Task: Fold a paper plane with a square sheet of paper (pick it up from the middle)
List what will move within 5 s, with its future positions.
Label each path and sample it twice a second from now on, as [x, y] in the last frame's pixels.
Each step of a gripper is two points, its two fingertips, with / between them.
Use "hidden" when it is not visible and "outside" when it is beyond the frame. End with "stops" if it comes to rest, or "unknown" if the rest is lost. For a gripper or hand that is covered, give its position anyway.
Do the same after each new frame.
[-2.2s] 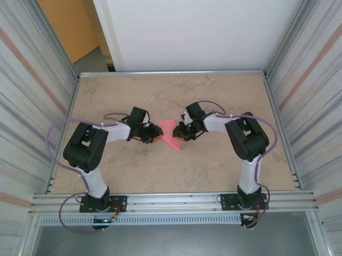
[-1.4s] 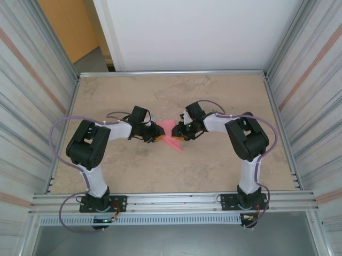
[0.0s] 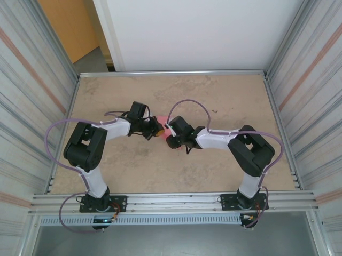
robot's left gripper: [164, 131]/[164, 131] [164, 130]/[164, 130] [164, 131]/[164, 131] [155, 129]/[158, 126] [148, 134]/[151, 129] [157, 137]/[161, 132] [162, 133]/[166, 128] [163, 135]/[168, 131] stops

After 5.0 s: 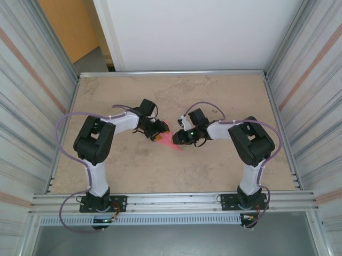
robot's left gripper: [162, 138]/[168, 133] [162, 138]/[168, 133] [162, 138]/[168, 133] [162, 136]/[169, 131] [166, 127]/[168, 125] [169, 130]/[170, 130] stops

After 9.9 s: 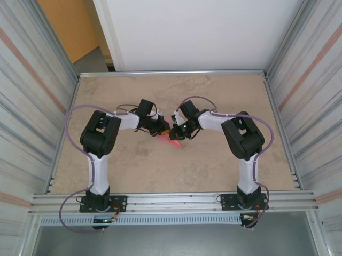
robot's left gripper: [170, 131]/[171, 131] [170, 131]/[171, 131] [170, 131]/[171, 131] [171, 132]/[171, 131] [171, 132]/[171, 131] [171, 132]/[172, 131] [170, 129]/[171, 128] [172, 133]/[173, 132] [171, 134]/[172, 134] [162, 126]/[162, 125] [152, 119]/[154, 119]
robot's right gripper: [169, 139]/[169, 139] [171, 140]/[171, 141] [173, 143]/[174, 143] [178, 147]/[179, 147] [183, 149]/[184, 149] [174, 141]/[174, 141] stops

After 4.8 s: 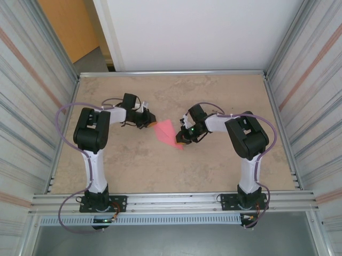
pink folded paper: [167, 134] [168, 132] [168, 132] [168, 132] [167, 125] [163, 114] [164, 110] [165, 106] [167, 103] [164, 105] [156, 112]
robot's left gripper: [155, 122]/[156, 121] [144, 110]/[147, 108] [142, 132]/[147, 125] [142, 133]/[150, 125] [147, 127]/[155, 119] [163, 112]/[168, 108] [164, 113]/[169, 110] [167, 112]/[169, 110] [168, 111]/[168, 110] [166, 114]/[167, 113] [161, 117]/[162, 117]
robot's right gripper: [176, 142]/[177, 142] [172, 129]/[177, 130] [172, 122]/[176, 123] [167, 128]/[171, 128] [169, 120]/[169, 120] [167, 105]/[167, 105] [167, 101]/[167, 102] [167, 100]/[167, 100] [170, 100]/[171, 102] [181, 101]/[184, 104] [199, 111]/[205, 114]

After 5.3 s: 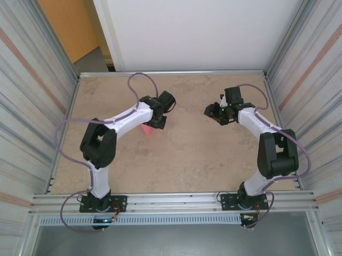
pink folded paper: [149, 118] [151, 121] [154, 123] [158, 126] [160, 127] [163, 128] [161, 128] [163, 128] [166, 129] [170, 129] [171, 129]
robot's left gripper: [154, 123]/[155, 124] [153, 130]/[154, 130] [155, 132]/[156, 133] [156, 132]/[159, 135] [170, 134]/[177, 137] [155, 134]/[163, 133] [153, 130]/[161, 127] [154, 132]/[160, 129] [162, 134]/[166, 131] stops
robot's right gripper: [206, 113]/[211, 116] [209, 115]/[214, 119] [209, 116]/[214, 120] [208, 115]/[214, 119] [208, 115]/[213, 119] [206, 114]/[212, 119] [200, 118]/[206, 122] [192, 119]/[198, 123] [177, 131]/[182, 136] [176, 132]/[181, 136] [176, 132]/[179, 135]

